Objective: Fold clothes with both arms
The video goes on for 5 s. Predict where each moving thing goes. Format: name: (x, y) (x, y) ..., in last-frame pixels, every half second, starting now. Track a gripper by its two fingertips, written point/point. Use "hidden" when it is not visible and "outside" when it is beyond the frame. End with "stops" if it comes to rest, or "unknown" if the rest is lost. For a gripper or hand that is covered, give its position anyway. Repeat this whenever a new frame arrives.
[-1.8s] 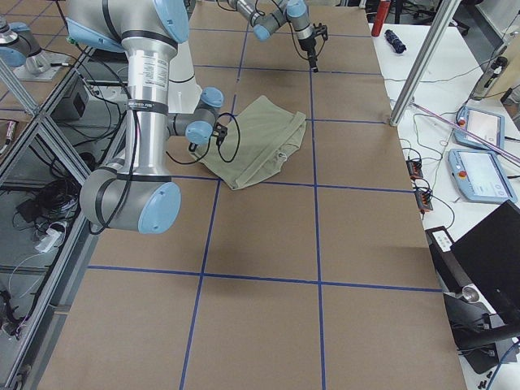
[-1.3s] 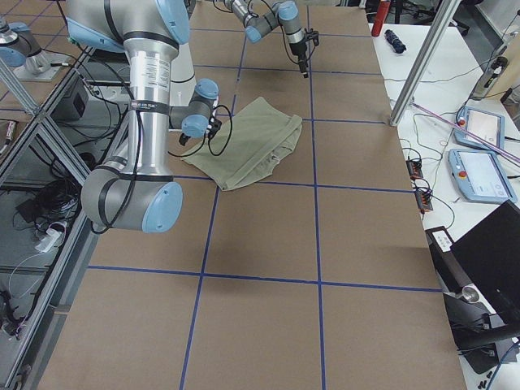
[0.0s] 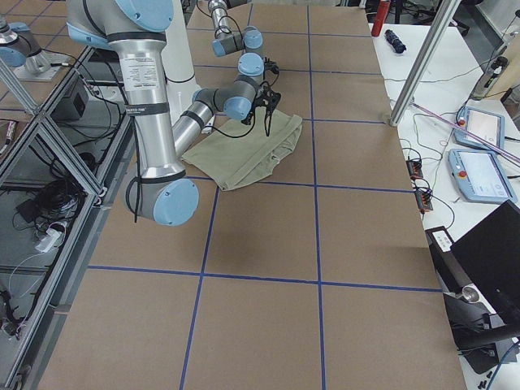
olive green shirt: (245, 144) (246, 143) (248, 142) (258, 137) (282, 128) (301, 121) (303, 122) stops
robot's left gripper: (256, 97)/(262, 105) (257, 101)/(260, 103) (260, 101)/(260, 101) (284, 94)/(285, 95) (317, 84)/(317, 85) (341, 90)/(342, 90) (353, 94)/(353, 95) (353, 90)/(355, 96) (336, 83)/(338, 91) (318, 75)/(318, 82) (310, 75)/(310, 81)
robot's right gripper: (258, 107)/(249, 123) (259, 107)/(249, 124) (260, 107)/(250, 123) (264, 107)/(254, 124) (266, 109)/(256, 126) (267, 113)/(257, 129) (267, 117)/(257, 133) (269, 118)/(260, 135) (274, 122)/(269, 138) (271, 127)/(269, 141) (259, 125)/(259, 138)

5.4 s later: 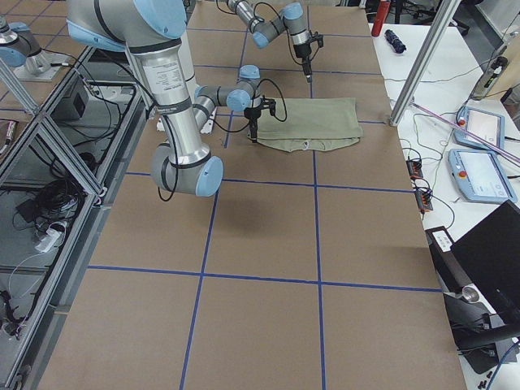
robot's left gripper: (309, 75)/(309, 82) (307, 77)/(307, 84) (306, 79)/(305, 86) (304, 80)/(303, 87) (304, 80)/(303, 87) (304, 75)/(302, 81) (304, 72)/(302, 77) (305, 69)/(304, 74) stops
robot's right gripper: (254, 131)/(254, 142) (253, 135)/(254, 143) (255, 141)/(255, 146) (253, 148)/(255, 156) (266, 136)/(268, 145) (279, 129)/(281, 139) (285, 132)/(288, 141) stops

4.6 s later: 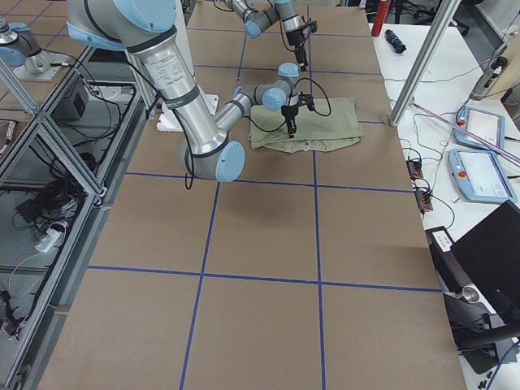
robot's right gripper: (289, 133)/(291, 138) (288, 134)/(290, 139) (289, 137)/(289, 137) (292, 141)/(292, 141) (289, 148)/(289, 150) (296, 138)/(300, 150) (309, 136)/(314, 148) (314, 142)/(319, 154) (321, 144)/(327, 155) (336, 151)/(341, 163) (343, 140)/(349, 152)

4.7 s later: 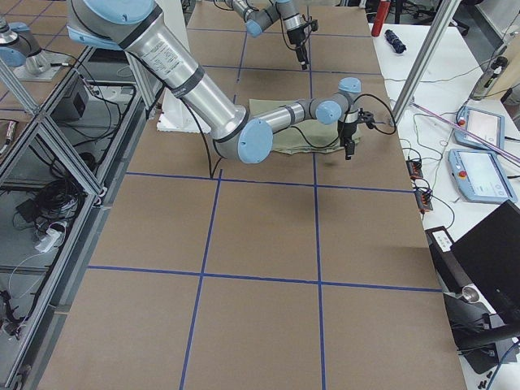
robot's left gripper: (306, 65)/(304, 70) (308, 62)/(307, 68) (309, 61)/(307, 66) (309, 61)/(307, 66) (309, 62)/(307, 67) (308, 63)/(306, 67) (292, 74)/(293, 78) (262, 89)/(269, 93) (251, 94)/(259, 100) (247, 96)/(255, 103) (247, 98)/(253, 104)
robot's right gripper: (341, 147)/(347, 160) (342, 136)/(347, 148) (342, 133)/(347, 144) (344, 135)/(349, 145) (350, 141)/(355, 152) (359, 141)/(364, 153) (337, 128)/(341, 143) (304, 130)/(305, 146) (297, 132)/(297, 149) stops

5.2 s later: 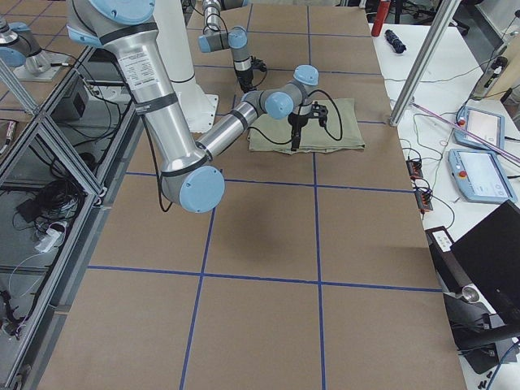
robot's right gripper: (293, 134)/(293, 150) (293, 135)/(293, 151) (293, 135)/(293, 151) (293, 135)/(293, 151) (293, 135)/(293, 151) (291, 132)/(290, 148) (276, 128)/(271, 142) (267, 130)/(259, 144) (260, 137)/(251, 149) (256, 138)/(247, 150) (254, 140)/(245, 151)

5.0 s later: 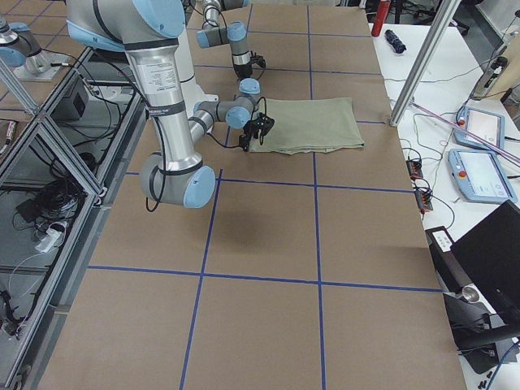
olive green shirt: (304, 126) (304, 126) (304, 126) (304, 125) (294, 123) (284, 121) (277, 120) (282, 122) (286, 122) (290, 121) (292, 121)
robot's left gripper: (249, 100)/(250, 100) (250, 100)/(251, 100) (251, 99)/(251, 100) (252, 99)/(252, 99) (248, 92)/(248, 92) (230, 85)/(230, 86) (225, 80)/(225, 80) (244, 80)/(245, 80) (265, 84)/(266, 85) (285, 88)/(286, 89) (318, 87)/(321, 88)
robot's right gripper: (254, 140)/(245, 151) (254, 139)/(246, 149) (253, 141)/(250, 145) (255, 137)/(255, 138) (250, 124)/(250, 125) (230, 110)/(230, 110) (229, 109)/(228, 109) (251, 113)/(251, 114) (267, 117)/(266, 117) (288, 118)/(287, 118) (317, 125)/(312, 130)

